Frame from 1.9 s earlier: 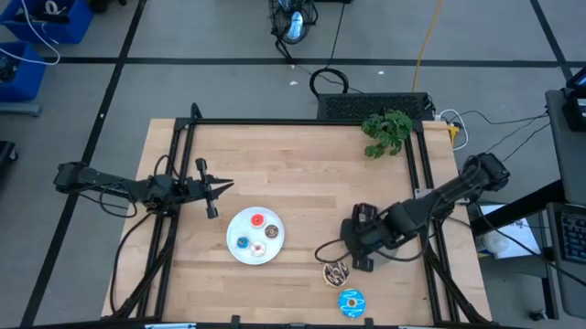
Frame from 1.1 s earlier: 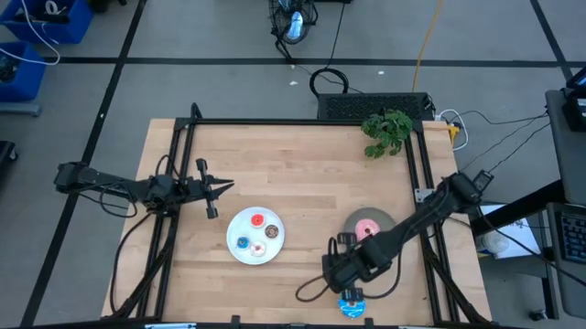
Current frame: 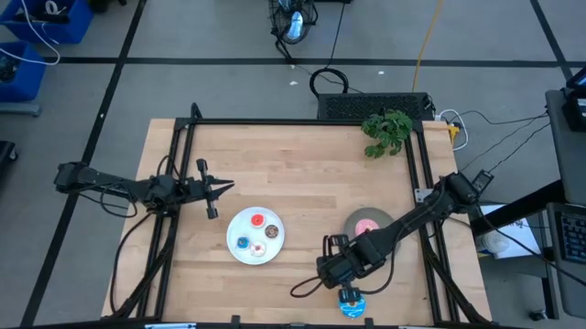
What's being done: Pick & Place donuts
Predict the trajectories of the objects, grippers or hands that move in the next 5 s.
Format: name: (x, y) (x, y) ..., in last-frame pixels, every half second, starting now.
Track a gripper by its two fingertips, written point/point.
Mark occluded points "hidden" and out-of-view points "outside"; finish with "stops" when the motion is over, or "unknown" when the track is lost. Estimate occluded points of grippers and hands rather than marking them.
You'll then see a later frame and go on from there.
chocolate donut with white stripes: hidden hidden hidden (336, 273) (336, 273) hidden hidden hidden hidden hidden (388, 232)
robot's right gripper: (333, 276)/(333, 276) (330, 270)/(330, 270) (326, 268)/(325, 258) (329, 269)/(327, 256) (332, 274)/(329, 261) (333, 273)/(330, 261) (331, 263)/(330, 261) (343, 239)/(343, 238) (386, 224)/(387, 223) (393, 227)/(393, 227) (392, 228)/(392, 227)

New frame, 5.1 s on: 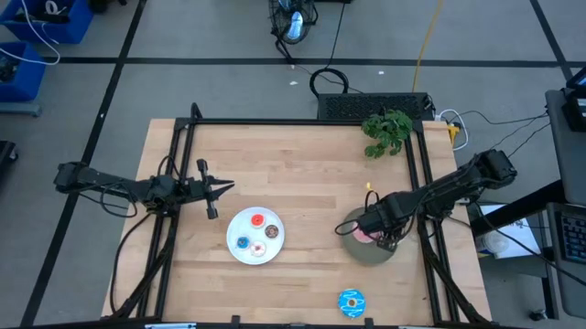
robot's right gripper: (392, 228)/(392, 227) (387, 230)/(387, 229) (382, 226)/(382, 225) (381, 229)/(383, 222) (376, 229)/(380, 216) (367, 227)/(371, 214) (347, 262)/(347, 261) (342, 276)/(342, 274) (345, 283)/(345, 283) (345, 295)/(344, 295) (342, 309)/(340, 298)

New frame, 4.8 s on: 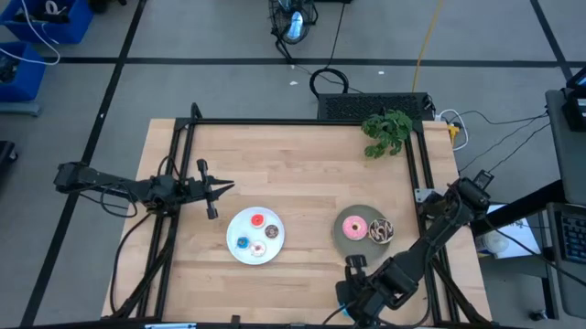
large blue donut: (352, 302) (352, 302) (352, 302) (353, 299) (357, 282) (361, 265) (363, 255) (365, 250) (366, 246) stops
robot's right gripper: (347, 300)/(346, 295) (349, 309)/(346, 294) (348, 307)/(345, 293) (350, 302)/(347, 288) (341, 284)/(341, 283) (359, 250)/(360, 250) (363, 252)/(363, 252) (365, 246)/(365, 246) (365, 245)/(367, 239) (362, 242)/(365, 234) (367, 219)/(366, 212)

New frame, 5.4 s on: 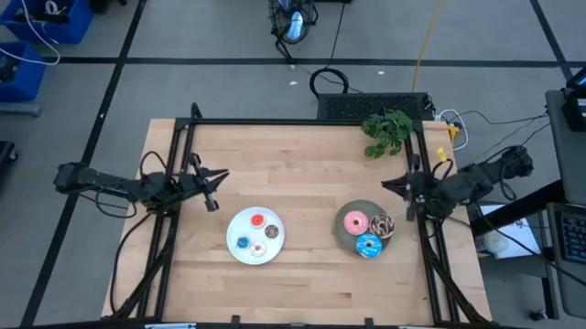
robot's left gripper: (229, 170)/(230, 172) (234, 170)/(234, 171) (231, 172)/(231, 172) (230, 182)/(230, 182) stops
robot's right gripper: (382, 183)/(382, 182) (372, 196)/(372, 196) (375, 190)/(375, 190) (370, 193)/(370, 193) stops

